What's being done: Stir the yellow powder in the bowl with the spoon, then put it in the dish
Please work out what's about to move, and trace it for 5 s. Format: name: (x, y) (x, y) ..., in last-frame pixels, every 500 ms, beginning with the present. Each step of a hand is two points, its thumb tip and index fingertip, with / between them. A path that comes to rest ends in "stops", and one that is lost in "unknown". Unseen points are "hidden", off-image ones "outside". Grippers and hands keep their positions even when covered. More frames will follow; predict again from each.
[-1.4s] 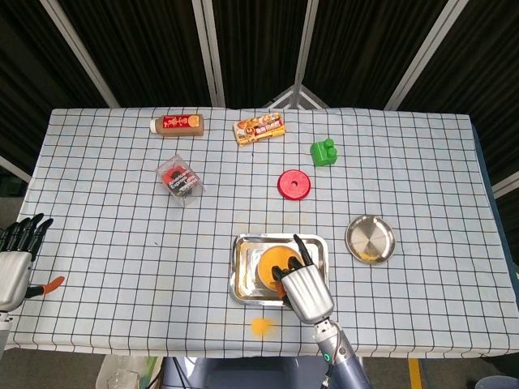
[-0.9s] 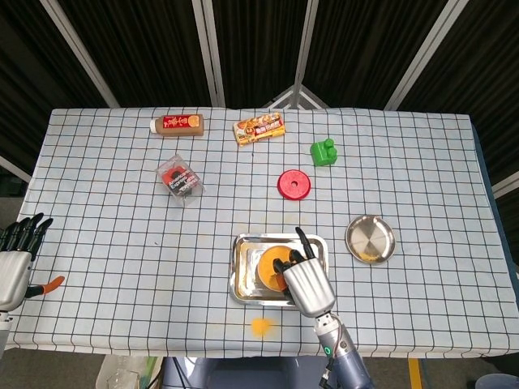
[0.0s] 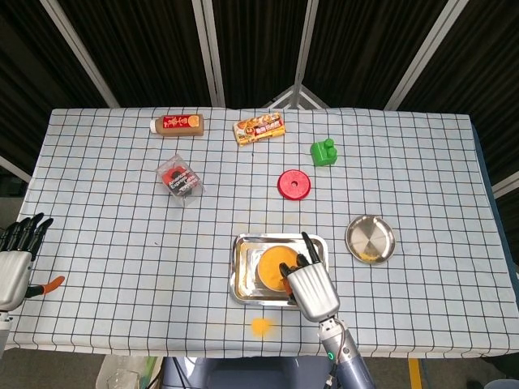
metal spoon: hidden hidden (290, 270) (291, 267) (295, 267) hidden hidden (375, 238) (377, 243) (383, 247) (388, 255)
right robot hand: (285, 279)/(282, 264) (285, 277)/(283, 262) (285, 264)/(283, 249) (286, 261)/(284, 247) (291, 261)/(289, 247) (307, 245)/(307, 230) (342, 234)/(344, 220) (370, 230)/(372, 217) (373, 234)/(376, 221) (379, 234)/(383, 222) (384, 241)/(388, 225)

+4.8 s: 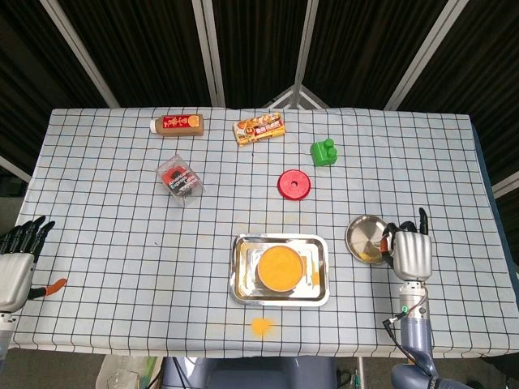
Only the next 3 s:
metal spoon: (388, 252) (388, 259) (389, 264) stops
left robot hand: (66, 280)/(54, 222) (66, 280)/(55, 223) (67, 281)/(56, 224) (67, 283)/(57, 226) (66, 284)/(57, 226) (66, 288)/(57, 229) (66, 292)/(58, 233)
right robot hand: (384, 238)/(388, 226) (385, 246)/(389, 223) (387, 258)/(393, 219) (393, 273)/(394, 227) (397, 275)/(395, 232) (402, 276)/(401, 234) (417, 285)/(419, 237)

